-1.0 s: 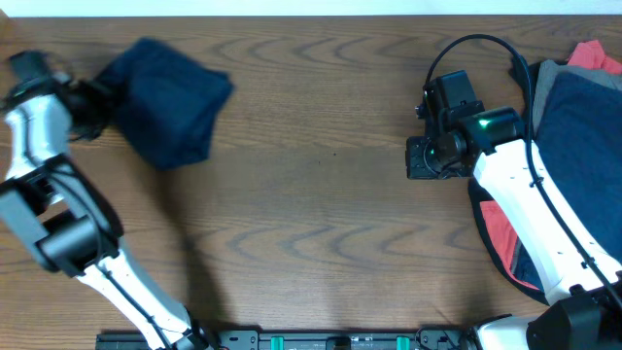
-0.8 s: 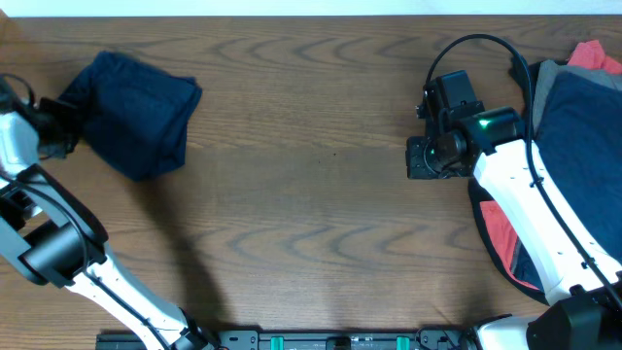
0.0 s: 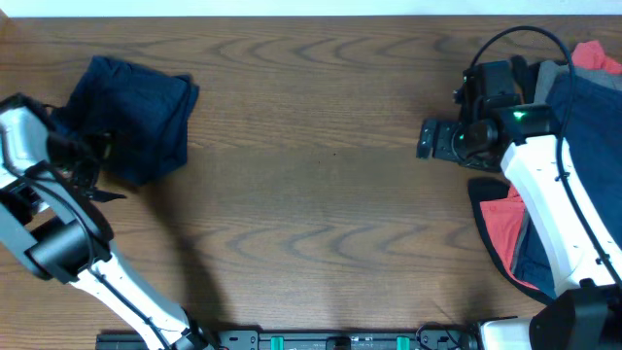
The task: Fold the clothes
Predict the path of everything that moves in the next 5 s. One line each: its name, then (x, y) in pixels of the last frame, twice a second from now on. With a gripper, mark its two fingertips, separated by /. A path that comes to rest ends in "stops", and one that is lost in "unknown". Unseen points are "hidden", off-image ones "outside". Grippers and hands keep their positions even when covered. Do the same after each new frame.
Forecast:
robot's left gripper: (129, 195)/(143, 153) (215, 175)/(248, 147) (242, 202)/(287, 195) (224, 191)/(273, 187) (178, 152)/(238, 148) (181, 205)/(235, 200) (189, 207)/(241, 202) stops
robot's right gripper: (422, 145)/(471, 156) (427, 140)/(475, 152) (422, 170)/(468, 179) (437, 179)/(486, 189) (482, 164)/(547, 172) (479, 209)/(541, 218) (480, 209)/(542, 218) (474, 188)/(536, 187) (459, 192)/(520, 185) (451, 197)/(507, 190) (451, 197)/(507, 190)

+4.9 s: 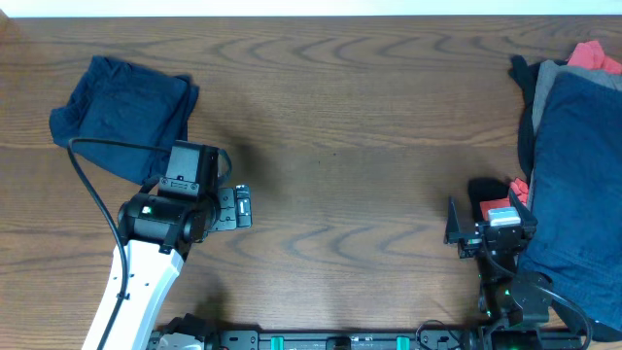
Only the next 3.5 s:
robot's left gripper: (192, 210)/(243, 205) (192, 210)/(243, 205) (186, 210)/(237, 205) (170, 216)/(218, 206) (168, 196)/(220, 194) (175, 198)/(225, 197) stops

